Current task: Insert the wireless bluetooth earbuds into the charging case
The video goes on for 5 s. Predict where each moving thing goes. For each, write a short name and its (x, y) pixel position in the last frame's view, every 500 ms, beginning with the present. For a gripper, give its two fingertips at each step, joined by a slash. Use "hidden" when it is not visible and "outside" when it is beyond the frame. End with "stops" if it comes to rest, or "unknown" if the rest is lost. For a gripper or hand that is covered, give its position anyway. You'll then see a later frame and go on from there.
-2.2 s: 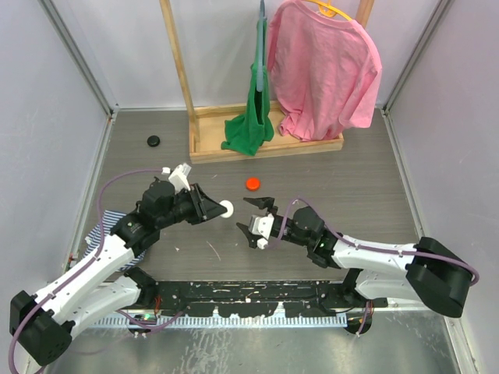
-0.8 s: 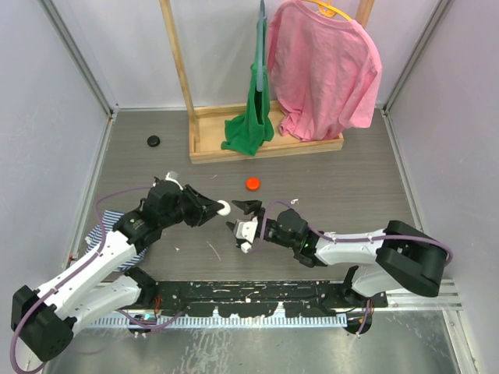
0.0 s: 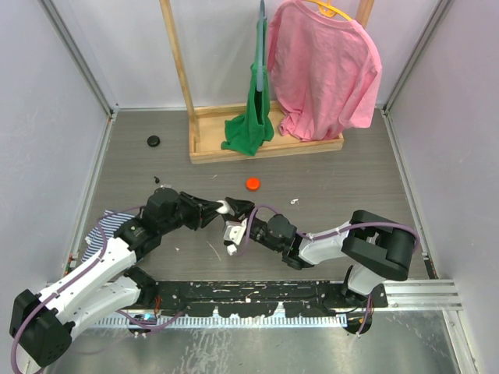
white charging case: (223, 207) (223, 206) (236, 195) (250, 183) (252, 193) (249, 206) (249, 209) (248, 209) (246, 211) stops
robot's left gripper: (220, 211)/(221, 205) (219, 209)/(221, 203) (209, 203)/(216, 191) (218, 196)/(230, 198) (229, 193)/(239, 205) (236, 196)/(242, 209) (241, 200)/(245, 211) (243, 204)/(246, 212) (243, 207)/(245, 212) (241, 205)/(244, 213) (234, 196)/(241, 207)
robot's right gripper: (220, 210)/(225, 198) (221, 207)/(224, 201) (230, 197)/(233, 190) (248, 186)/(252, 180) (250, 197)/(252, 191) (248, 210)/(248, 204) (247, 214)/(247, 208) (246, 216)/(245, 210) (245, 219)/(244, 212) stops

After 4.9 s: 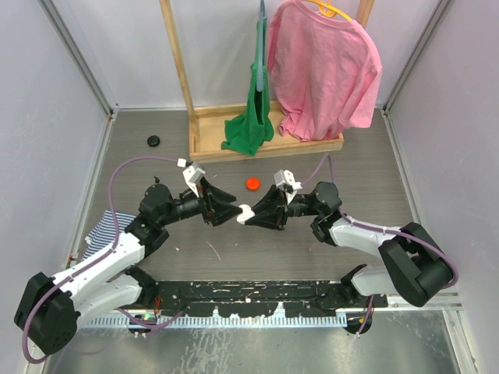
robot's left gripper: (235, 198)/(241, 208) (233, 197)/(240, 208) (239, 203)/(243, 211) (241, 207)/(243, 211) (239, 211)/(241, 214) (240, 215)/(242, 219) (240, 216)/(242, 220) (241, 216)/(242, 220) (234, 205)/(242, 219) (203, 195)/(225, 203) (174, 206)/(197, 202)
robot's right gripper: (245, 222)/(244, 215) (245, 222)/(244, 215) (245, 222)/(244, 215) (245, 224)/(244, 216) (247, 231)/(245, 215) (248, 235)/(246, 221) (246, 235)/(245, 223) (246, 231)/(245, 224) (248, 232)/(248, 225) (251, 228)/(252, 220) (252, 223)/(253, 216)

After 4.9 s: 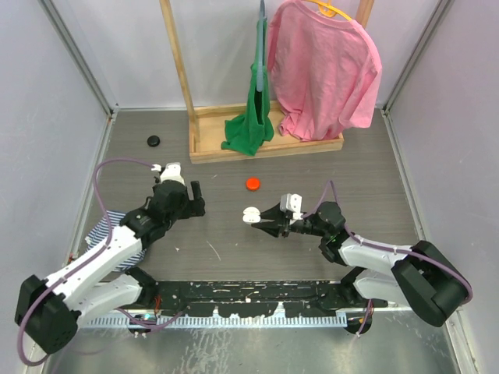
white earbud: hidden hidden (188, 207) (195, 211) (205, 218) (213, 223) stops
robot's left gripper: (178, 204)/(203, 201) (167, 209)/(183, 203) (179, 208)/(186, 205) (195, 209)/(198, 208) (214, 218)/(218, 219) (205, 221)/(215, 222) (194, 219)/(205, 219) (197, 220)/(207, 220) (202, 218)/(211, 217) (205, 215)/(215, 214) (207, 216)/(216, 215)

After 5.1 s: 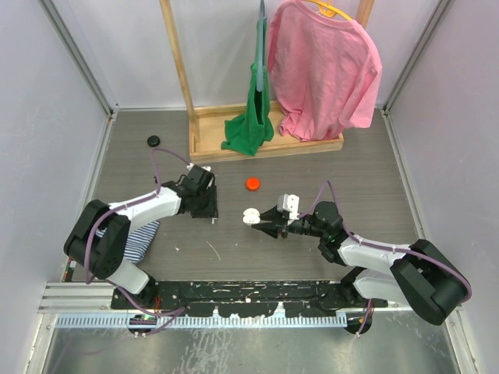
robot's left gripper: (208, 216)/(217, 216) (210, 218)/(219, 218) (208, 213)/(220, 213) (209, 214)/(218, 214) (213, 213)/(219, 214) (206, 209)/(217, 211) (209, 205)/(222, 207) (207, 212)/(220, 215) (203, 215)/(214, 217) (208, 211)/(215, 212) (212, 210)/(216, 210)

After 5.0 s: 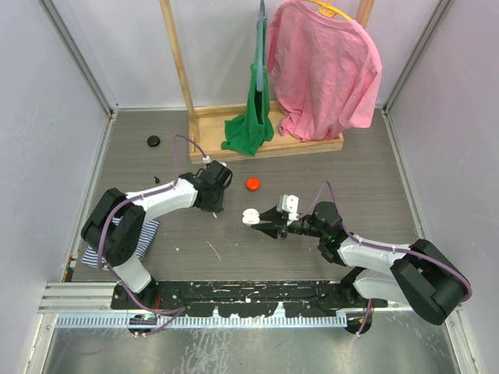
white charging case: (251, 217) (251, 217) (250, 217) (250, 217) (250, 217) (250, 217) (250, 217) (250, 218) (250, 218) (252, 213) (256, 205)
robot's left gripper: (213, 209)/(216, 210) (217, 206)/(220, 207) (217, 207)/(221, 208) (220, 206)/(225, 208) (213, 204)/(223, 206) (215, 207)/(225, 208) (217, 208)/(225, 209) (218, 207)/(224, 208) (217, 209)/(221, 209) (212, 199)/(217, 199) (222, 194)/(227, 193)
robot's right gripper: (251, 225)/(253, 218) (251, 225)/(252, 218) (251, 225)/(252, 218) (251, 225)/(252, 218) (251, 225)/(252, 218) (251, 226)/(252, 219) (251, 226)/(252, 219) (251, 226)/(252, 219) (250, 226)/(252, 219) (251, 222)/(253, 215) (255, 214)/(258, 207)

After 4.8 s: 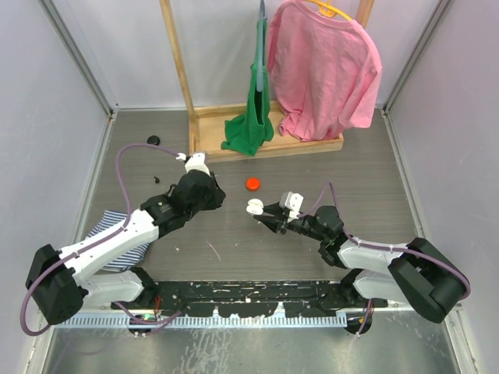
white charging case: (255, 206) (259, 202) (261, 201) (262, 200) (263, 199) (263, 199) (263, 199) (263, 201) (261, 203) (255, 206) (251, 211)
white earbud: hidden hidden hidden hidden hidden hidden hidden hidden (260, 205) (255, 207) (251, 213)
robot's left gripper: (219, 194)/(223, 194) (234, 191)/(238, 190) (252, 189)/(256, 189) (261, 194)/(265, 195) (264, 196)/(268, 198) (262, 196)/(267, 198) (261, 198)/(267, 199) (253, 195)/(268, 200) (236, 191)/(257, 202) (221, 192)/(238, 205) (232, 205)/(242, 224)
robot's right gripper: (254, 215)/(257, 208) (257, 210)/(261, 203) (258, 208)/(262, 202) (259, 208)/(263, 202) (260, 208)/(263, 202) (260, 208)/(264, 202) (260, 208)/(264, 202) (260, 207)/(264, 201) (260, 210)/(263, 204) (254, 214)/(257, 207) (249, 219)/(251, 211)

